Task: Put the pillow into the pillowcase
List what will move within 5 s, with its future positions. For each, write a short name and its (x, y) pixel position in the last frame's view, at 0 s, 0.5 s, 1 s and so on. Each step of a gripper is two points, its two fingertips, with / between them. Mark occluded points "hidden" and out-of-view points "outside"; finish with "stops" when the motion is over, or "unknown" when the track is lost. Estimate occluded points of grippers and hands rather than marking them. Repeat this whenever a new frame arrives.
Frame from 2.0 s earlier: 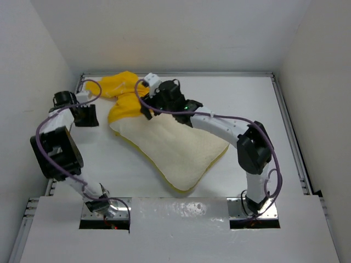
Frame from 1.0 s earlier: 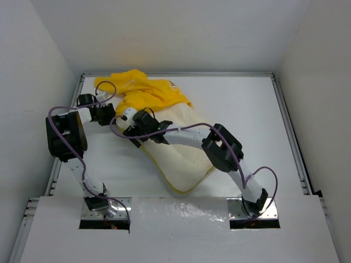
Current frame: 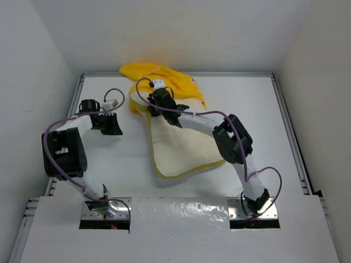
cream pillow: (181, 134) (182, 136) (183, 137) (181, 132) (177, 123) (178, 127) (182, 131) (182, 129) (179, 127) (175, 136) (177, 139)
yellow Pikachu pillowcase: (166, 85) (165, 85) (165, 85) (161, 86) (153, 86) (144, 93) (141, 99) (140, 98) (141, 96) (148, 97) (155, 96)
robot's left gripper: (122, 133)/(122, 133) (125, 110)/(137, 113) (137, 107)/(138, 107) (134, 109)/(134, 109) (143, 116)/(143, 116) (146, 133)/(146, 134) (145, 100)/(147, 103) (158, 88)/(163, 92) (165, 88)/(165, 88) (180, 101)/(180, 101) (169, 117)/(169, 125)
robot's right gripper: (150, 107)/(150, 107) (151, 113)/(151, 113) (152, 112)/(152, 112) (152, 108)/(152, 108) (149, 95)/(149, 95) (142, 103)/(149, 104) (166, 96)/(170, 95) (185, 104)/(197, 103) (186, 105)/(186, 105) (179, 100)/(179, 100) (184, 101)/(197, 104)

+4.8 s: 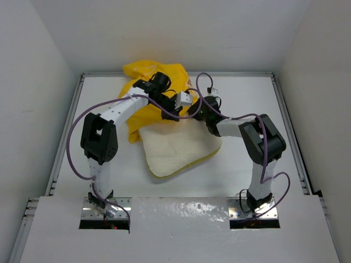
cream pillow: (177, 140) (177, 137) (169, 138) (152, 141) (144, 142) (143, 147) (138, 132) (142, 110) (157, 118) (165, 135) (165, 140)
yellow Pikachu pillowcase: (157, 96) (154, 96) (152, 95) (150, 96) (147, 99) (150, 101) (152, 83) (150, 65) (148, 71) (151, 83) (158, 91)
robot's left gripper: (179, 121)/(179, 121) (136, 108)/(136, 108) (123, 137)/(133, 139) (112, 130)/(112, 130) (101, 134)/(111, 135) (111, 131)/(111, 131) (115, 134)/(115, 134) (112, 88)/(112, 88) (108, 61)/(108, 61) (125, 104)/(125, 104) (133, 96)/(133, 96)
robot's right gripper: (190, 108)/(190, 108) (189, 105)/(202, 103) (192, 125)/(193, 124) (170, 141)/(178, 136) (183, 124)/(192, 124) (180, 129)/(180, 129) (176, 139)/(176, 139) (196, 83)/(196, 83) (200, 74)/(200, 74) (198, 117)/(198, 117) (199, 119)/(199, 119)

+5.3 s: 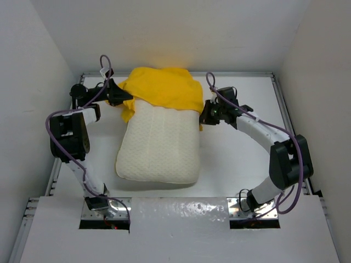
yellow Pikachu pillowcase: (161, 90) (162, 90) (160, 89) (157, 92) (154, 97) stops
robot's left gripper: (134, 97)/(134, 97) (135, 100)/(135, 100) (134, 94)/(134, 94) (134, 94)/(134, 94) (135, 98)/(131, 87) (131, 96)/(127, 85) (131, 96)/(127, 84) (131, 96)/(127, 84) (131, 96)/(127, 84) (130, 93)/(126, 82) (116, 78)/(116, 82)
robot's right gripper: (197, 121)/(197, 121) (198, 122)/(198, 122) (197, 115)/(202, 115) (188, 107)/(205, 107) (206, 113)/(224, 112) (240, 129)/(258, 132) (236, 137)/(253, 140) (235, 134)/(253, 136) stops

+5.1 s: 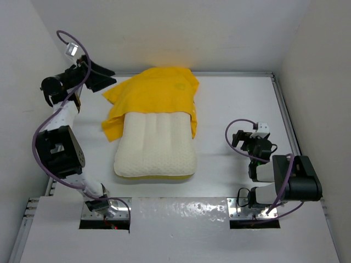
yellow Pikachu pillowcase: (154, 97) (154, 97) (154, 97) (154, 97) (154, 97) (154, 97) (154, 97) (154, 97) (154, 96) (149, 96) (144, 99)
robot's left gripper: (115, 73)/(116, 80) (105, 56)/(117, 59) (77, 81)/(101, 78) (92, 77)/(115, 81) (111, 107)/(129, 113) (115, 105)/(130, 113) (121, 106)/(134, 114) (149, 102)/(157, 113) (153, 108)/(153, 108) (156, 106)/(156, 106) (162, 128)/(162, 128)
robot's right gripper: (234, 134)/(252, 135) (234, 134)/(251, 135) (234, 134)/(251, 135) (234, 134)/(251, 135) (234, 134)/(251, 135) (232, 132)/(249, 133) (196, 110)/(213, 105) (180, 133)/(190, 133) (181, 131)/(181, 131) (177, 119)/(177, 119) (186, 122)/(186, 122)

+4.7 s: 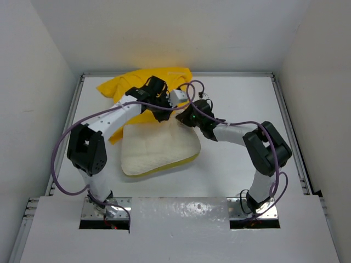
cream pillow: (157, 138) (157, 140) (156, 143) (148, 147) (138, 149) (137, 150) (138, 153) (149, 96) (156, 41) (156, 46) hidden
yellow Pikachu pillowcase: (146, 97) (143, 100) (140, 102) (140, 102) (143, 102) (143, 102) (145, 106) (158, 96) (172, 89) (144, 108) (134, 78)
robot's left gripper: (169, 119)/(169, 119) (138, 128)/(143, 140) (97, 140)/(109, 145) (108, 139)/(108, 139) (101, 137)/(110, 138) (108, 134)/(108, 134) (108, 124)/(108, 124) (112, 91)/(112, 91) (123, 74)/(123, 74) (109, 64)/(109, 64) (95, 36)/(95, 36)
robot's right gripper: (178, 116)/(178, 116) (172, 111)/(185, 117) (197, 104)/(200, 104) (173, 144)/(173, 144) (176, 138)/(186, 137) (173, 140)/(173, 140) (167, 127)/(167, 127) (193, 60)/(193, 60) (197, 24)/(197, 24) (195, 62)/(195, 62) (213, 27)/(213, 27)

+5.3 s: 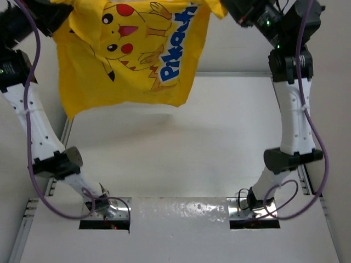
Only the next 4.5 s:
cream pillow: hidden (152, 24) (156, 50) (159, 74) (159, 87) (150, 83) (143, 82) (157, 62) (151, 56) (150, 61)
yellow Pikachu pillowcase: (132, 52) (150, 85) (143, 88) (135, 89) (128, 90) (114, 92) (100, 95) (132, 80) (133, 83) (126, 84)
robot's left gripper: (74, 7)/(74, 7) (98, 38)/(98, 38) (95, 7)/(95, 7) (132, 35)/(132, 35) (149, 46)/(149, 46) (174, 36)/(174, 36) (163, 36)/(163, 36) (125, 16)/(125, 16) (124, 13)/(124, 13) (123, 17)/(123, 17)
robot's right gripper: outside (237, 38)/(237, 38) outside (158, 77)/(172, 64) (167, 77)/(167, 77) (159, 55)/(160, 55) (136, 79)/(152, 67) (213, 86)/(215, 86) (204, 98)/(222, 90) (192, 91)/(202, 76)

